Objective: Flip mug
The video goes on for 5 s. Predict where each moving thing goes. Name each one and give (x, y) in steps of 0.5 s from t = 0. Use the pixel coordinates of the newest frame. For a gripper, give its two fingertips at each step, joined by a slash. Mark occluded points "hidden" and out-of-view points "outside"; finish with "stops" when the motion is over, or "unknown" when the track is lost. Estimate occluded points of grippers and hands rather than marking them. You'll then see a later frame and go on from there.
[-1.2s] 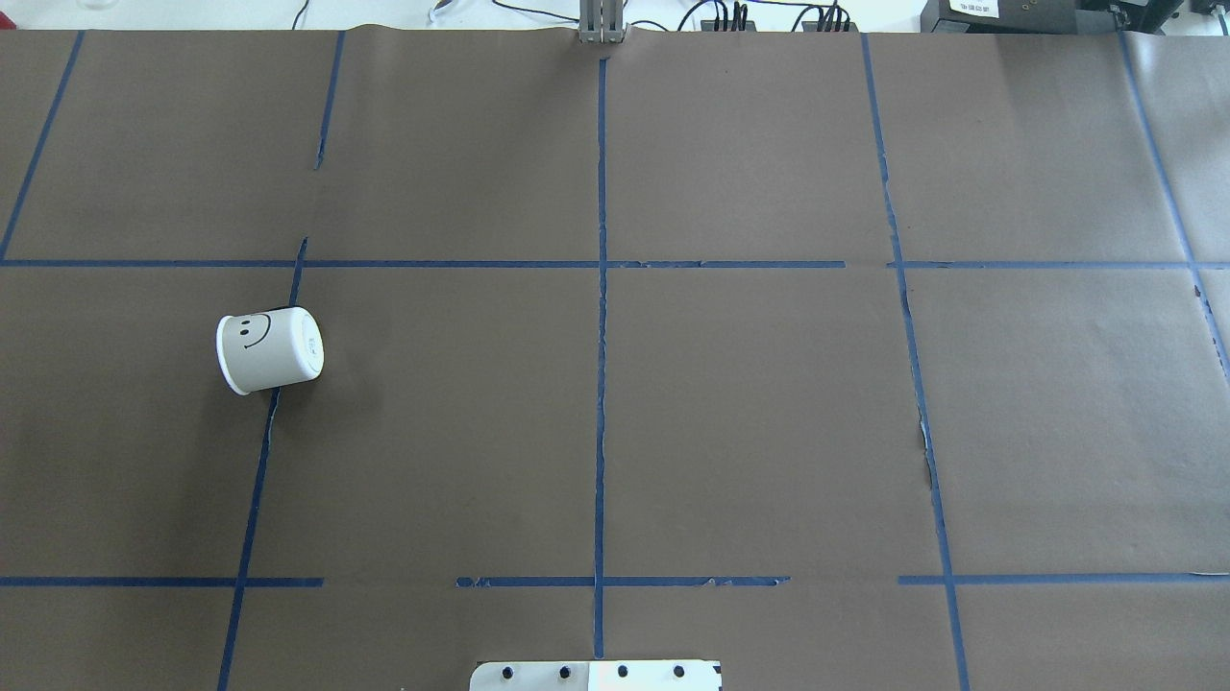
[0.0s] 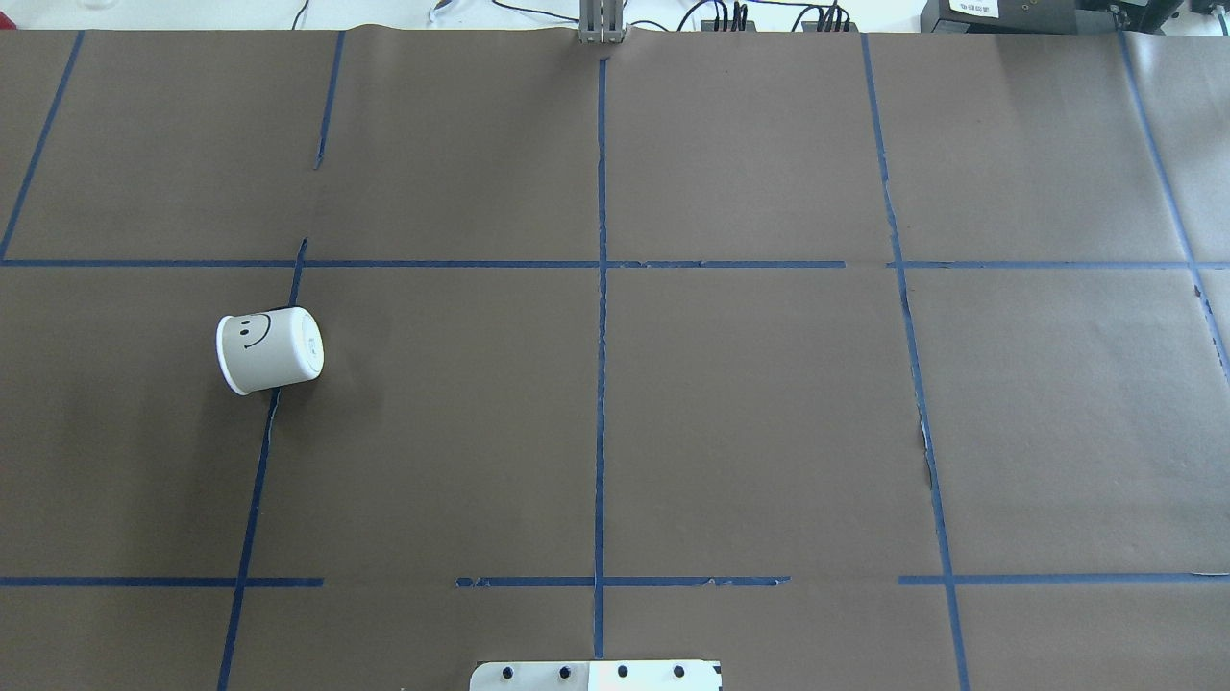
white smiley mug: (269, 349) (269, 349) (269, 349) (269, 349) (269, 349) (276, 348) (295, 337) (331, 309) (355, 295) (410, 314) (493, 334)
robot's left gripper: outside outside (13, 312)/(67, 305) (120, 344)/(151, 316) (195, 337)/(208, 306) (238, 348)/(250, 318) (291, 341)/(297, 324) (317, 292)/(317, 289) (354, 276)/(356, 273) (423, 296)/(427, 293) (525, 317)/(529, 314)

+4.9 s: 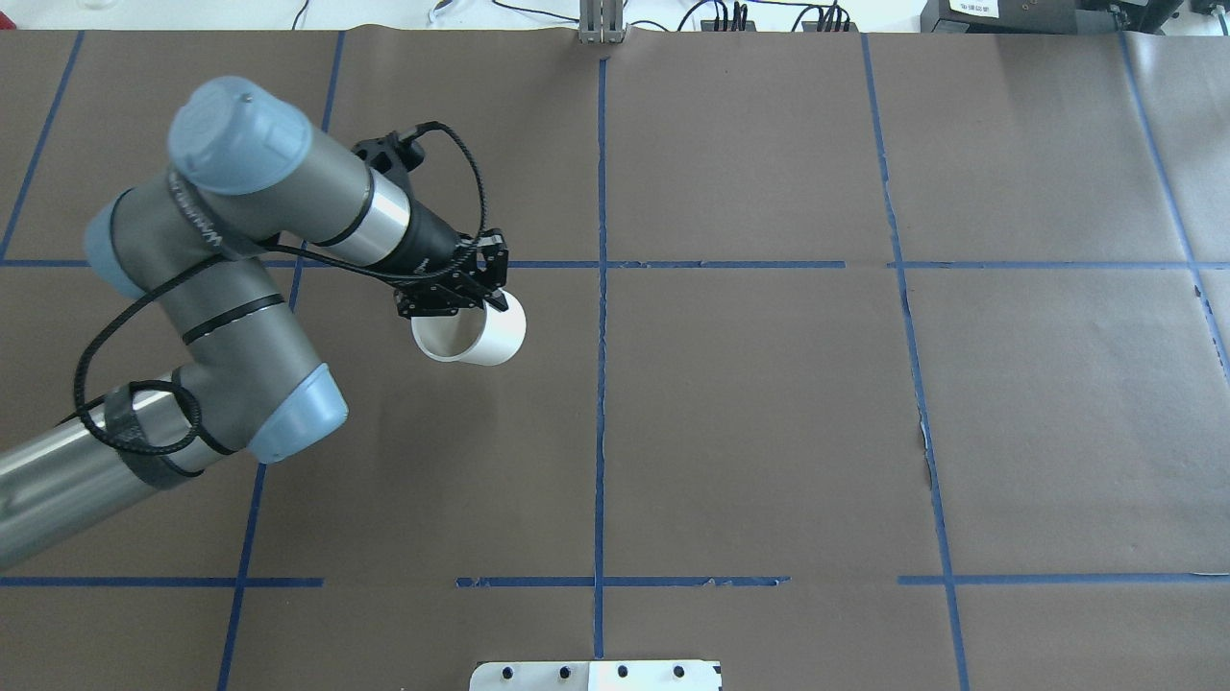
white smiley mug: (469, 326) (558, 356) (601, 375) stops
robot's left gripper: (495, 309)/(500, 306) (594, 340)/(599, 338) (625, 370)/(631, 369) (595, 371)/(646, 356) (487, 326)/(569, 308) (215, 257)/(294, 268) outside outside outside stops

